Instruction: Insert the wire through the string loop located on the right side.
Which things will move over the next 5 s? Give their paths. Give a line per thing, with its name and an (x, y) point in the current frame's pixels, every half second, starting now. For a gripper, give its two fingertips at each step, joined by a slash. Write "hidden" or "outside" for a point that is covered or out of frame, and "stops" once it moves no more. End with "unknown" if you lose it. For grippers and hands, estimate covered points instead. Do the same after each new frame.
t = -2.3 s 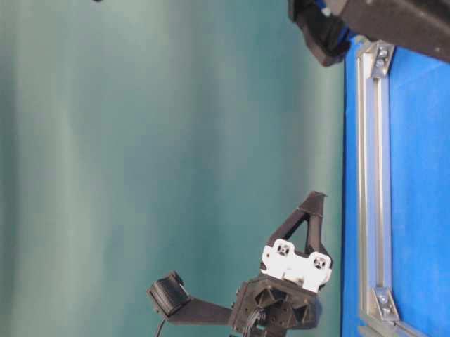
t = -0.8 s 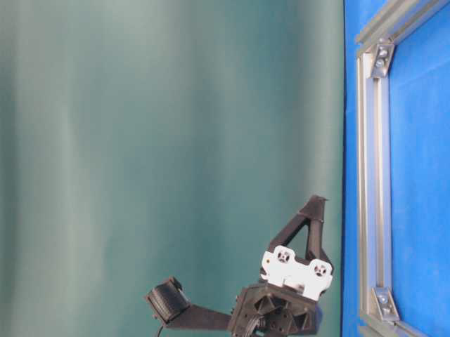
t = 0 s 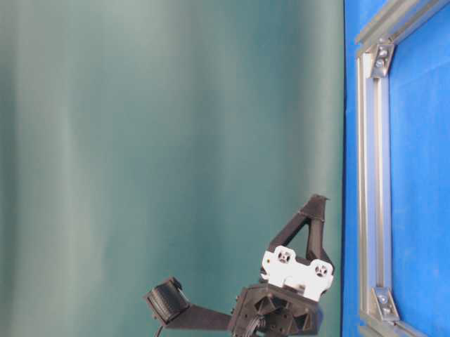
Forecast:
left gripper: (322, 196)/(319, 195) (323, 196)/(320, 195) (323, 195)/(320, 195) (323, 195)/(320, 194) (323, 195)/(320, 194) (323, 195)/(320, 194) (323, 195)/(321, 194) (323, 195)/(320, 194) (329, 194)/(326, 193) (379, 192)/(374, 191) (428, 211)/(422, 209)

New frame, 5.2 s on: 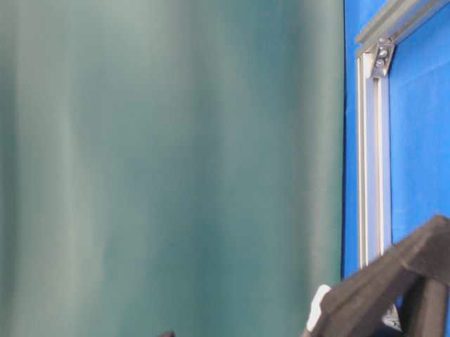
left gripper: (449, 220)/(443, 217) (429, 69)/(423, 67) (414, 8)/(407, 8) (427, 0)/(406, 3) outside outside outside outside outside outside outside

